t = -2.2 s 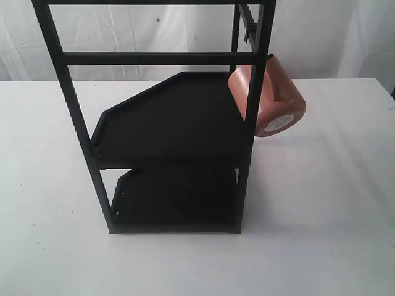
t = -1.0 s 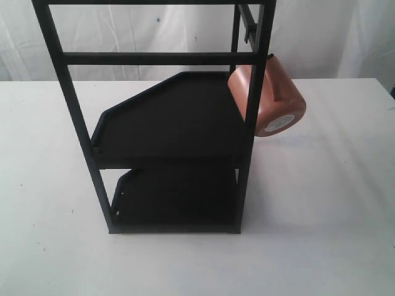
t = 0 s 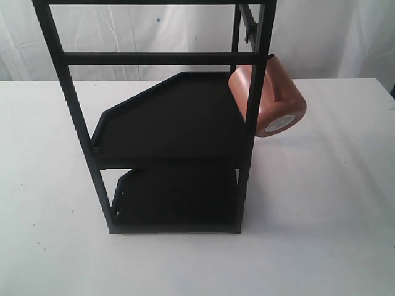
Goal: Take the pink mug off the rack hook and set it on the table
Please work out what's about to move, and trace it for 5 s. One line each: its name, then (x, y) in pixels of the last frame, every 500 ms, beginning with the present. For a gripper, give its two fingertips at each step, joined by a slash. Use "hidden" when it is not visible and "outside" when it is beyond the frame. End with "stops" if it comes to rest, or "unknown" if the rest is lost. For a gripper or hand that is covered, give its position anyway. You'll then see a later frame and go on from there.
pink mug: (267, 98) (267, 98) (267, 98) (267, 98) (267, 98) (267, 98) (267, 98) (271, 93) (270, 85) stops
robot's right gripper: outside (384, 106)/(384, 106) (352, 74)/(352, 74) (297, 63)/(297, 63) (281, 60)/(292, 54) (264, 61)/(280, 57) (260, 70)/(276, 66) (257, 69)/(263, 68) (260, 70)/(261, 70) (261, 72)/(262, 72) (260, 73)/(262, 73)

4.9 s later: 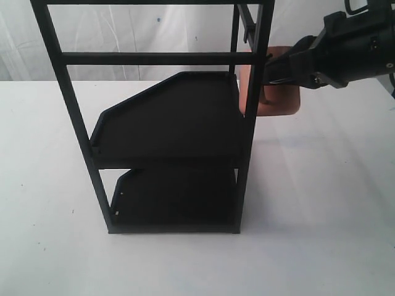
pink mug: (270, 81) (275, 94) (275, 95) (275, 92) (285, 88) (296, 83) (320, 99) (344, 115) (322, 143) (287, 172) (273, 186)
robot's right gripper: (261, 72)/(262, 72) (254, 72)/(262, 70) (250, 71)/(261, 68) (245, 76)/(256, 75) (248, 76)/(251, 76) (263, 69)/(266, 68) (346, 98)/(351, 97) (306, 111)/(311, 109) (257, 162)/(261, 159) (247, 204)/(249, 200) (246, 207)/(248, 204)

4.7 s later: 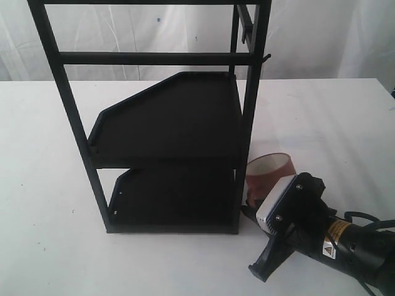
robot's right gripper: (245, 208)/(248, 205) (245, 207)/(250, 201) (242, 210)/(254, 197) (253, 237)/(267, 225) (291, 204)/(292, 204) (381, 140)/(381, 140) outside outside outside outside outside

